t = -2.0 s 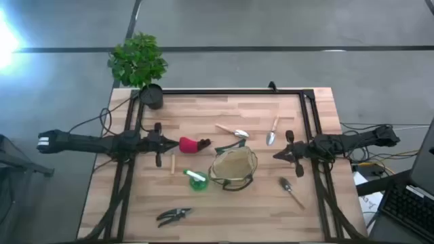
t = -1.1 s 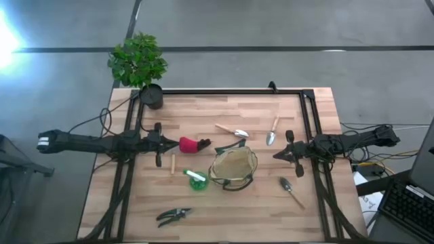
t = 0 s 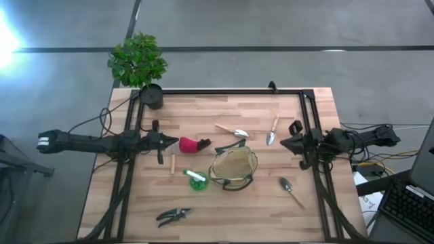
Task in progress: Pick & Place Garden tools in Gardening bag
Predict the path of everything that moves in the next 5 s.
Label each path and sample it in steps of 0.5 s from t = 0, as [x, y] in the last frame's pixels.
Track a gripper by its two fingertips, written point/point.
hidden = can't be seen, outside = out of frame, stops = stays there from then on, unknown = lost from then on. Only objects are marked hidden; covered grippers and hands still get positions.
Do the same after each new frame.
narrow trowel with wooden handle: [273, 131] [273, 131] [273, 131] [273, 131] [273, 131] [273, 131] [274, 131] [276, 131] [272, 123] [255, 127] [235, 145]
robot's right gripper: [280, 142]/[280, 142] [278, 138]/[278, 138] [270, 131]/[270, 131] [280, 123]/[281, 122] [278, 116]/[284, 115] [270, 121]/[278, 121] [272, 122]/[280, 122] [272, 122]/[274, 122] [264, 114]/[265, 113] [246, 119]/[246, 117] [227, 147]/[227, 145]

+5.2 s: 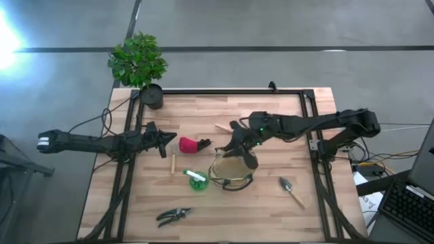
narrow trowel with wooden handle: [228, 153] [229, 162] [231, 165] [233, 168] [235, 170] stops
robot's right gripper: [223, 157]/[222, 155] [226, 164]/[226, 162] [224, 166]/[224, 164] [227, 164]/[226, 163] [226, 167]/[225, 160] [239, 159]/[238, 150] [265, 161]/[267, 155] [287, 184]/[290, 179] [295, 196]/[300, 191] [293, 197]/[297, 192] [293, 194]/[294, 193]

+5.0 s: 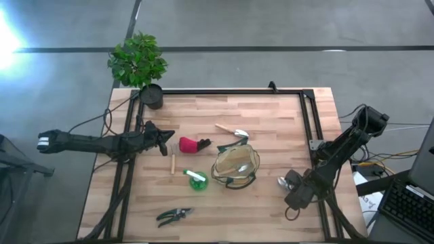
pointed trowel with wooden handle: [291, 192] [278, 176] [265, 157] [250, 146] [243, 154] [236, 162] [230, 169] [232, 169] [235, 170] [236, 171] hidden
canvas gardening bag: [235, 165] [235, 165] [235, 165] [235, 165] [235, 165] [235, 165] [235, 165] [237, 166] [239, 167] [239, 169] [241, 175]
robot's right gripper: [293, 194]/[294, 193] [275, 176]/[276, 175] [265, 151]/[266, 149] [252, 150]/[252, 147] [240, 155]/[240, 153] [236, 164]/[235, 162] [238, 172]/[238, 170] [239, 170]/[238, 168] [240, 172]/[239, 164] [239, 171]/[237, 161] [241, 175]/[240, 165]

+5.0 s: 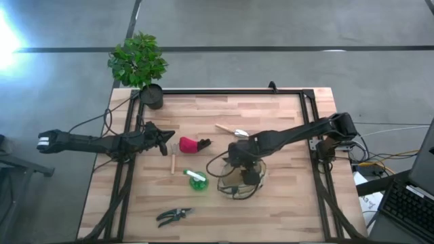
robot's left gripper: [174, 132]/[175, 133] [174, 132]/[175, 133] [174, 132]/[175, 133] [174, 132]/[175, 133] [174, 132]/[175, 133] [174, 132]/[175, 133] [176, 137]/[176, 138] [166, 144]/[167, 145] [170, 149]/[172, 150] [169, 156]/[173, 157] [173, 157]/[178, 158]
robot's right gripper: [241, 175]/[240, 165] [244, 178]/[242, 169] [243, 178]/[242, 172] [243, 178]/[242, 173] [243, 178]/[241, 172] [249, 162]/[248, 156] [261, 143]/[261, 138] stops

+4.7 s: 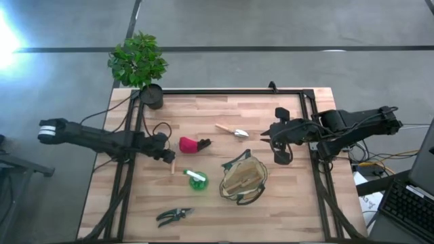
small hand rake: [174, 159] [176, 158] [175, 158] [175, 153] [180, 150] [186, 150] [197, 148] [214, 143] [231, 137] stops
red and black glove: [194, 145] [195, 145] [198, 146] [202, 147] stops
robot's left gripper: [170, 156]/[174, 158] [173, 157]/[177, 159] [174, 157]/[176, 157] [177, 153]/[178, 154] [181, 137]/[182, 139] [194, 132]/[194, 136] [209, 145]/[207, 148] [232, 135]/[231, 139] stops
robot's right gripper: [261, 140]/[261, 136] [261, 140]/[261, 136] [261, 140]/[261, 136] [261, 139]/[261, 136] [259, 140]/[260, 137] [240, 136]/[240, 133] [238, 141]/[238, 136] [234, 141]/[234, 136] [233, 139]/[233, 135] [234, 138]/[234, 133] [237, 136]/[237, 131]

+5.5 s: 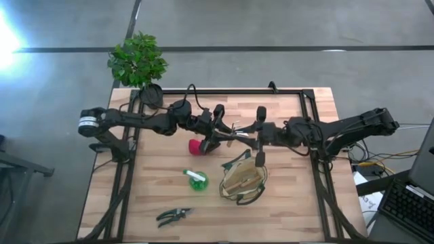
small hand rake: [233, 135] [233, 135] [236, 136] [241, 146] [243, 165] [244, 177] [245, 182] stops
robot's left gripper: [236, 135]/[235, 138] [236, 135]/[235, 139] [236, 132]/[233, 141] [219, 123]/[217, 134] [210, 122]/[209, 133] [209, 119]/[210, 130] [209, 120]/[209, 131] [209, 120]/[209, 131] [209, 120]/[209, 131] [207, 122]/[207, 133] [201, 121]/[202, 132]
robot's right gripper: [234, 136]/[234, 132] [232, 132]/[232, 132] [235, 129]/[235, 129] [240, 151]/[240, 151] [240, 174]/[240, 174] [242, 182]/[242, 182] [237, 186]/[237, 186] [238, 186]/[238, 186] [241, 188]/[239, 183] [238, 184]/[236, 179] [229, 145]/[228, 141]

